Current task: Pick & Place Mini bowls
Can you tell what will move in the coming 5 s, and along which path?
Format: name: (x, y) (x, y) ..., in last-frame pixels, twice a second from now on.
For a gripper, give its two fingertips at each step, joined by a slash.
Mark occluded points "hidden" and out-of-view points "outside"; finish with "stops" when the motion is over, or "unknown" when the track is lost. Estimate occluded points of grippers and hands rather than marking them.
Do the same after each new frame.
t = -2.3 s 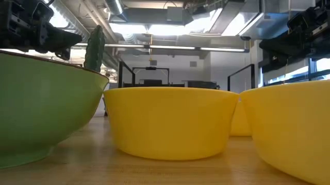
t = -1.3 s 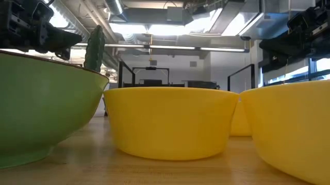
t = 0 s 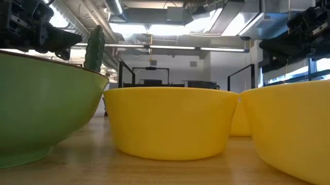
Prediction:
robot's left gripper: (81, 39)/(81, 39) (81, 39)/(81, 39) (81, 38)/(81, 38) (81, 24)/(81, 23) (83, 23)/(82, 22) (87, 28)/(87, 28) (88, 31)/(88, 31) stops

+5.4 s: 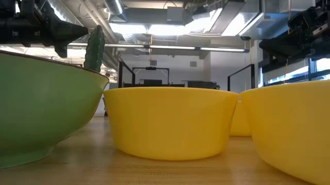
robot's left gripper: (88, 31)/(88, 31) (88, 31)/(88, 31) (88, 31)/(88, 31) (88, 31)/(88, 31) (86, 24)/(86, 24) (88, 14)/(88, 14) (87, 53)/(87, 51) (78, 77)/(77, 76) (75, 90)/(75, 90) (70, 99)/(71, 99) (72, 105)/(71, 106)

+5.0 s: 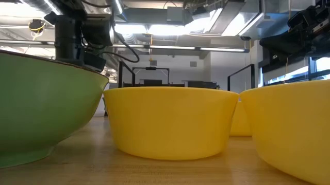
light green mini bowl with red-patterned white rim: hidden hidden hidden (94, 65) (145, 17) (167, 50) (163, 78) (158, 90) (154, 94) hidden hidden
robot's left gripper: (72, 105)/(71, 106) (74, 105)/(73, 106) (83, 92)/(83, 92) (96, 56)/(96, 56) (142, 14)/(142, 14) (167, 44)/(167, 44) (155, 75)/(155, 75) (153, 84)/(153, 84) (152, 87)/(152, 87) (151, 90)/(151, 90) (146, 91)/(148, 91)

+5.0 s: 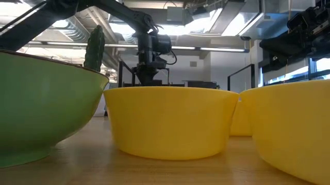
robot's left gripper: (146, 91)/(148, 91) (146, 83)/(149, 83) (120, 10)/(121, 9) outside outside (89, 3)/(89, 3) (90, 16)/(90, 16) (91, 25)/(91, 25) stops
robot's right gripper: (262, 44)/(261, 45) (262, 44)/(261, 45) (263, 43)/(262, 44) (263, 43)/(262, 44) (263, 43)/(262, 44) (263, 43)/(262, 44) (263, 43)/(262, 44) (263, 43)/(262, 44) outside (258, 34)/(257, 38) (275, 48)/(278, 55)

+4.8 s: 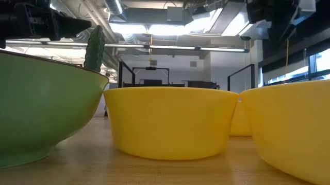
teal mini bowl: hidden hidden hidden hidden hidden hidden (253, 42) (278, 1) (271, 12) hidden hidden
robot's right gripper: (273, 44)/(273, 52) (277, 58)/(279, 64) (285, 88)/(286, 94) (286, 101)/(289, 106) (288, 111)/(290, 114) (282, 111)/(282, 111) (241, 46)/(240, 46) (264, 1)/(264, 2) (260, 26)/(260, 27) (256, 18)/(255, 19) outside

